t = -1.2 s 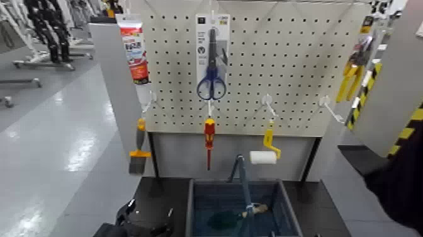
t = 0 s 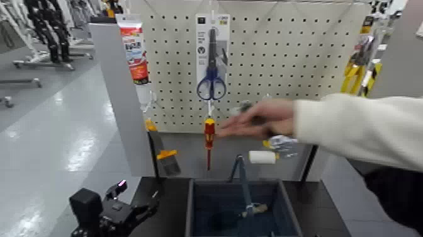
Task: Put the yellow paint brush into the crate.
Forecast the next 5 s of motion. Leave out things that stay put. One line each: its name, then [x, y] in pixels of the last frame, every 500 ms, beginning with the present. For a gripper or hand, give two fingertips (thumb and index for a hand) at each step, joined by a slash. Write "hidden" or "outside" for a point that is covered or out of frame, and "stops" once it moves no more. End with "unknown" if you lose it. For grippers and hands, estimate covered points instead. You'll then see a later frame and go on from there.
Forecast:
yellow and grey paint brush: [163, 148] [141, 149] [157, 150] [154, 150] [153, 149] [153, 149] [153, 149] [157, 151] [158, 151] [160, 151] [168, 150]
metal adjustable wrench: [266, 130] [181, 144] [210, 135] hidden hidden hidden hidden hidden hidden hidden hidden
human hand: [237, 118]/[217, 128] [163, 132]/[151, 146] [180, 123]/[174, 134] outside outside outside outside outside outside outside outside
robot's left gripper: [126, 186]/[158, 196] [119, 168]/[148, 180] [119, 158]/[145, 171] [122, 148]/[146, 162] [133, 139]/[154, 155] [142, 133]/[161, 149] [149, 130]/[166, 146] [160, 136]/[166, 141] [163, 137]/[164, 138] [166, 137]/[167, 138] [170, 135]/[171, 136]

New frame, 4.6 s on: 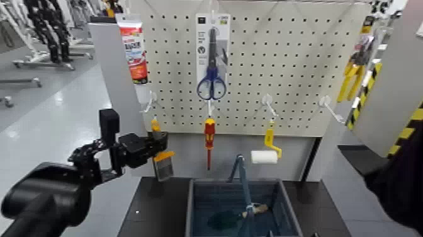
yellow and grey paint brush: [161, 151] [170, 150] [178, 149] [189, 155] [204, 176] [217, 192] [219, 204] [212, 211] [206, 212] stops
robot's left gripper: [167, 137]/[168, 138] [170, 135]/[171, 135] [179, 129]/[180, 130] [189, 136]/[190, 136] [205, 157]/[206, 157] [221, 174]/[222, 175] [224, 184]/[227, 185] [208, 184]/[223, 185] [189, 169]/[214, 175] [174, 156]/[204, 167] [155, 167]/[188, 179]

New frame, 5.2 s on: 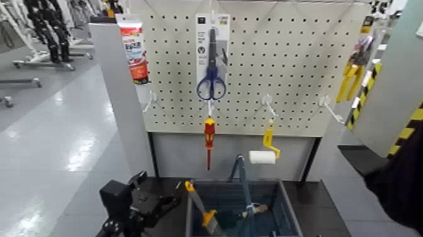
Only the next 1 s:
robot's left gripper: [146, 175]/[180, 186] [131, 195]/[170, 205] [126, 200]/[167, 211]

